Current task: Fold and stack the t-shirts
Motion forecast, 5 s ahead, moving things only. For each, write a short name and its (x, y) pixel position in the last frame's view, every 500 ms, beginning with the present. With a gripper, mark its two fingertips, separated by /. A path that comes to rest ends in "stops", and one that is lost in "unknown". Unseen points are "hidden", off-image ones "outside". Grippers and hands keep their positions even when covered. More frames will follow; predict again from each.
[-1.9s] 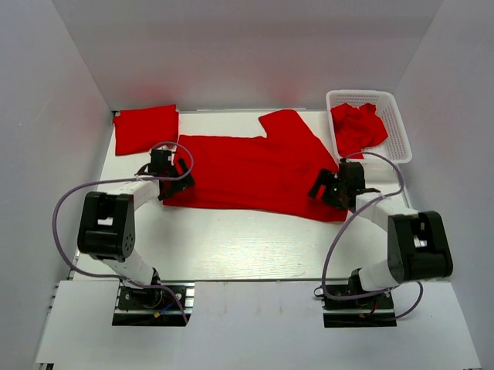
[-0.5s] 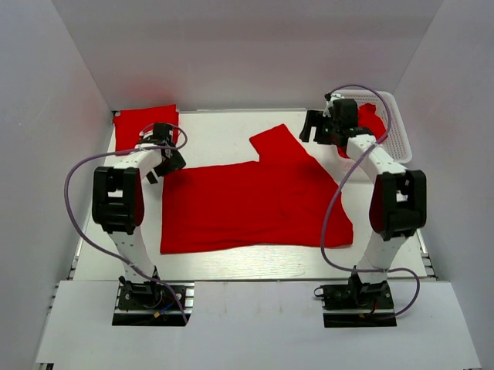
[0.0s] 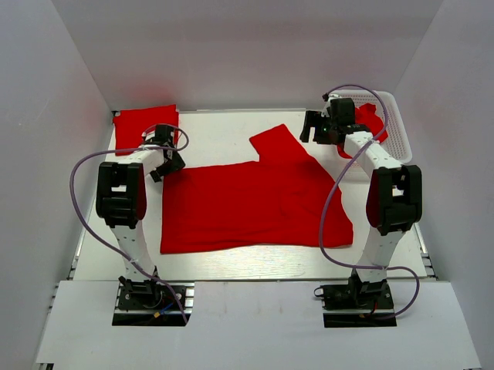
red t-shirt: (259, 198) (259, 198) (259, 198) (259, 198) (259, 198) (259, 198) (259, 199) (259, 203) (258, 211) (258, 214) (259, 217)
robot's left gripper: (161, 179)/(177, 171) (171, 172)/(171, 172) (173, 171)/(173, 171) (176, 170)/(176, 170) (176, 171)/(176, 171) (176, 171)/(176, 171) (176, 171)/(176, 171) (174, 178)/(174, 178) (169, 188)/(169, 188) (165, 188)/(165, 188) (159, 202)/(170, 196)
robot's right gripper: (302, 137)/(322, 139) (299, 138)/(320, 139) (283, 124)/(302, 123) (272, 130)/(290, 129) (273, 133)/(284, 133) (281, 135)/(281, 135) (284, 138)/(284, 138) (298, 151)/(298, 151) (310, 172)/(310, 172) (315, 188)/(315, 188) (314, 219)/(321, 220)

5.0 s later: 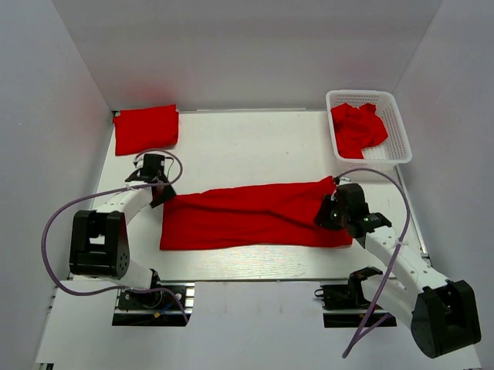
red t-shirt: (259, 217) (259, 217) (257, 217) (252, 218) (244, 219) (244, 207) (243, 190) (251, 194) (254, 200) (254, 196) (255, 185)
robot's left gripper: (159, 202)/(170, 196) (151, 190)/(171, 177) (173, 189)/(187, 181) (172, 213)/(181, 208) (147, 230)/(167, 217) (155, 235)/(175, 221) (175, 231)/(198, 224) (194, 246)/(219, 242) (178, 213)/(204, 207) (195, 181)/(219, 179) (199, 170)/(222, 170)
robot's right gripper: (314, 219)/(321, 220) (308, 208)/(330, 211) (297, 201)/(318, 202) (298, 213)/(319, 217) (299, 202)/(319, 208) (291, 171)/(311, 178) (270, 139)/(287, 142) (270, 138)/(287, 138) (266, 133)/(286, 129) (261, 161)/(281, 160) (259, 140)/(277, 139)

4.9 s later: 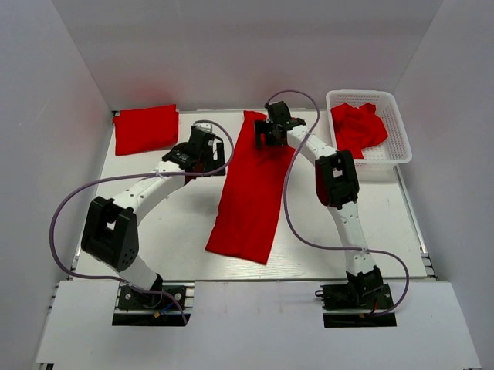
red t-shirt: (253, 188) (259, 176) (259, 176) (259, 176) (259, 176) (258, 176) (260, 165) (261, 157) (261, 152) stops
robot's left gripper: (196, 170)/(220, 170) (203, 180)/(226, 180) (195, 220)/(217, 221) (207, 233)/(227, 233) (217, 239)/(225, 240) (221, 242)/(221, 242) (226, 205)/(226, 205) (234, 168)/(234, 168) (236, 150)/(236, 150) (238, 147)/(238, 147) (228, 137)/(248, 139)
robot's right gripper: (258, 147)/(278, 145) (262, 135)/(280, 131) (271, 192)/(290, 188) (270, 244)/(287, 244) (267, 248)/(272, 248) (271, 248)/(271, 248) (269, 219)/(269, 219) (277, 179)/(277, 179) (281, 162)/(281, 162) (282, 158)/(282, 158) (275, 146)/(293, 147)

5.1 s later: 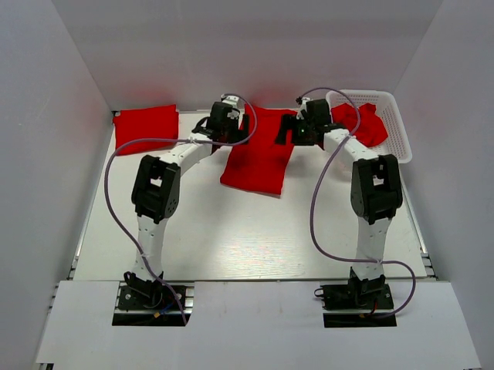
red t-shirt: (262, 150) (262, 150) (262, 150) (261, 153) (259, 168) (257, 172) (257, 165) (257, 160) (258, 156) stops
robot's left gripper: (226, 135)/(247, 137) (208, 153)/(230, 155) (211, 175)/(232, 176) (225, 180)/(226, 180) (222, 208)/(222, 208) (223, 181)/(223, 181) (226, 145)/(226, 145) (228, 135)/(228, 135) (218, 132)/(238, 131) (222, 141)/(241, 143) (223, 151)/(240, 155)
robot's right gripper: (276, 142)/(294, 142) (280, 165)/(299, 164) (272, 187)/(289, 190) (277, 195)/(277, 195) (286, 214)/(286, 214) (292, 194)/(292, 194) (294, 159)/(294, 159) (291, 144)/(291, 144) (284, 133)/(301, 139) (285, 141)/(303, 145) (290, 155)/(309, 157)

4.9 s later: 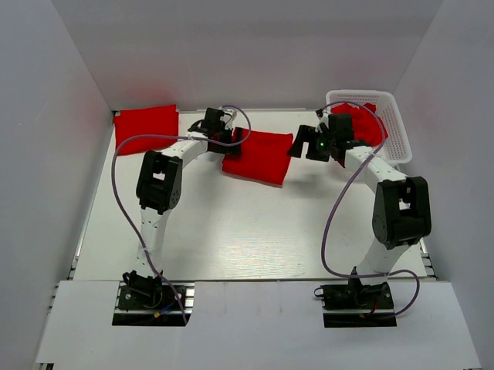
red t-shirt: (258, 156) (260, 155) (251, 155) (230, 146) (191, 118) (177, 104) (161, 103) (153, 112) (147, 120) (147, 126) (147, 126)
robot's left gripper: (222, 151)/(240, 154) (237, 151)/(241, 152) (232, 153)/(232, 153) (214, 133)/(214, 133) (194, 102)/(194, 102) (173, 86)/(173, 86) (158, 83)/(158, 83) (145, 99)/(145, 99) (124, 114)/(124, 114) (113, 127)/(134, 125) (111, 114)/(134, 112)
robot's right gripper: (288, 153)/(306, 156) (302, 162)/(323, 165) (309, 163)/(331, 166) (309, 165)/(331, 167) (305, 160)/(327, 163) (304, 159)/(326, 163) (306, 150)/(328, 154) (307, 150)/(329, 154) (302, 147)/(323, 152) (299, 148)/(320, 152) (301, 160)/(322, 164)

